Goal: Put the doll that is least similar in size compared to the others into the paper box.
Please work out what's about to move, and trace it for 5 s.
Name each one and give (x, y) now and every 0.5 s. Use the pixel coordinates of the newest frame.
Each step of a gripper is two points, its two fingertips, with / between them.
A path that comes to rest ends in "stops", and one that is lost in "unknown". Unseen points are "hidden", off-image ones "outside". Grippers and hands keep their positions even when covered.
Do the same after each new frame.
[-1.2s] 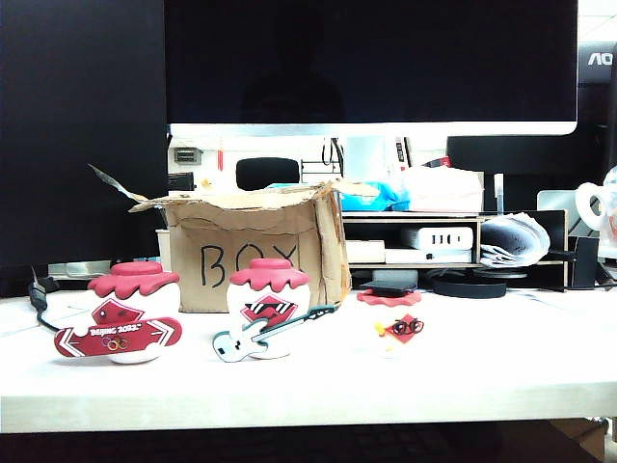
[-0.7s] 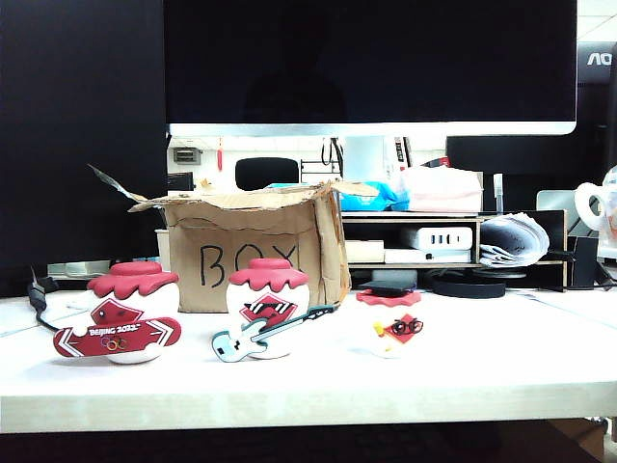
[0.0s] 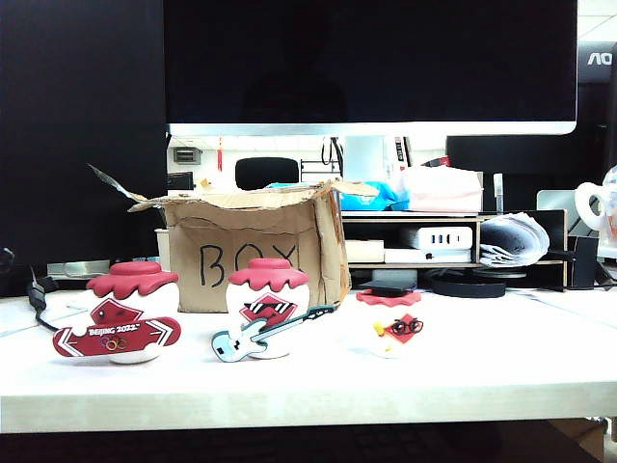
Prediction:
small doll with round glasses and black cap: (390, 321) (390, 321) (390, 321) (390, 321) (390, 321) (390, 321) (390, 321) (391, 321) (391, 320) (359, 208) (289, 92)
robot's right gripper: outside (612, 95)/(613, 101) outside (499, 149)/(501, 153) (402, 238)/(464, 261) (370, 276)/(445, 279) (350, 316)/(424, 315) (342, 331)/(415, 328) (355, 330)/(400, 328) (341, 211)/(384, 219) (269, 81)/(307, 99)

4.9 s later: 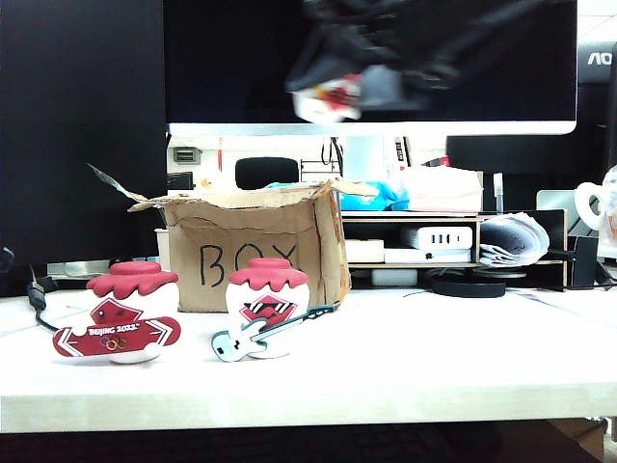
robot's left gripper: (8, 253)/(8, 253) (8, 252)/(8, 252) (8, 252)/(8, 252) (4, 249)/(4, 249) outside outside stops
robot's right gripper: (290, 83)/(329, 103) (217, 156)/(252, 163) (213, 149)/(256, 158) (334, 126)/(337, 127) outside outside outside outside outside outside outside

